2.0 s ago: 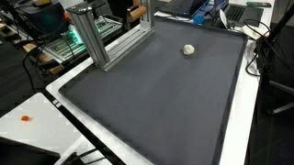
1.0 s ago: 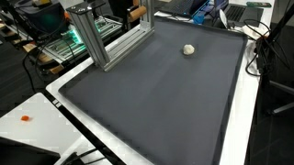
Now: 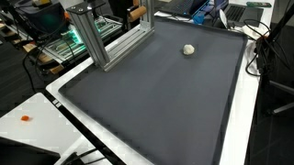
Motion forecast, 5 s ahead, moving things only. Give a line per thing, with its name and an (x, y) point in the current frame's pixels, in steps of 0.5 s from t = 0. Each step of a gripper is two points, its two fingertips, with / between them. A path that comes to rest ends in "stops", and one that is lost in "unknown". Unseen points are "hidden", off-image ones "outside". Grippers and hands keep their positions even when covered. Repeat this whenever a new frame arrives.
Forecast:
wooden roller with handle: (136, 9) (136, 9) (136, 9) (136, 9) (137, 8) (140, 7) (143, 5) (147, 3) (159, 4) (170, 8) (174, 9)

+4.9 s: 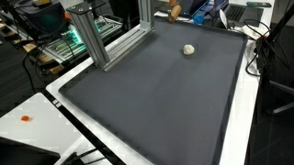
wooden roller with handle: (174, 9) (175, 10) (182, 17) (188, 28) (190, 36) (191, 41) (190, 43) (189, 43) (188, 43) (185, 43) (182, 43)
gripper: outside outside outside (189, 6)/(190, 3) (193, 16)/(194, 12) (193, 22)/(195, 18) (191, 25)/(193, 20) (187, 25)/(189, 20) (187, 25)/(189, 20) (184, 25)/(187, 20) (179, 26)/(183, 21)

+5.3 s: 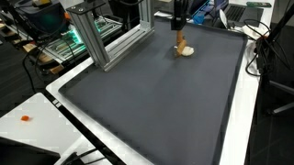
wooden roller with handle: (180, 43) (183, 42) (185, 41) (187, 42) (189, 43) (190, 44) (188, 43) (185, 43) (183, 43) (179, 42) (176, 42)
gripper: (179, 26)/(183, 21) (178, 25)/(181, 20) (184, 22)/(186, 17) (190, 25)/(190, 20) (192, 26)/(193, 21) (178, 29)/(181, 24) (180, 28)/(182, 23) (174, 27)/(176, 22) (168, 28)/(171, 23) (164, 27)/(167, 23) (161, 27)/(163, 22)

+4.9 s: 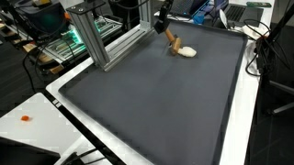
wooden roller with handle: (173, 42) (181, 41) (186, 42) (188, 43) (183, 41) (178, 41) (178, 40) (180, 40) (183, 40) (185, 40) (189, 41)
gripper: (160, 27)/(163, 22) (168, 27)/(170, 22) (167, 29)/(170, 24) (170, 32)/(173, 27) (166, 30)/(169, 25) (160, 28)/(163, 23) (160, 26)/(163, 21) (170, 22)/(173, 17) (168, 25)/(171, 20) (170, 26)/(173, 21) (172, 28)/(175, 23)

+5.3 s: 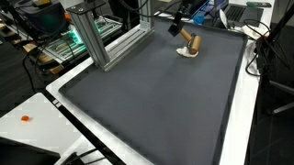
wooden roller with handle: (191, 41) (189, 41) (186, 40) (183, 40) (180, 39) (185, 39) (190, 39) (189, 40) (187, 41) (183, 39) (183, 37)
gripper: (173, 29)/(176, 24) (171, 29)/(174, 23) (167, 27)/(170, 22) (164, 26)/(167, 20) (163, 25)/(166, 20) (173, 22)/(176, 17) (173, 23)/(178, 18) (173, 24)/(179, 19) (170, 25)/(176, 20) (166, 23)/(172, 18) (167, 22)/(173, 17)

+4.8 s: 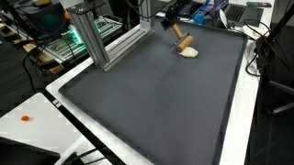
wooden roller with handle: (182, 39) (183, 35) (180, 19) (170, 11) (158, 4) (150, 2) (143, 3) (141, 4) (140, 7) (138, 8) (134, 8)
gripper: (166, 23)/(172, 18) (168, 17)/(173, 13) outside outside outside outside outside outside outside outside outside

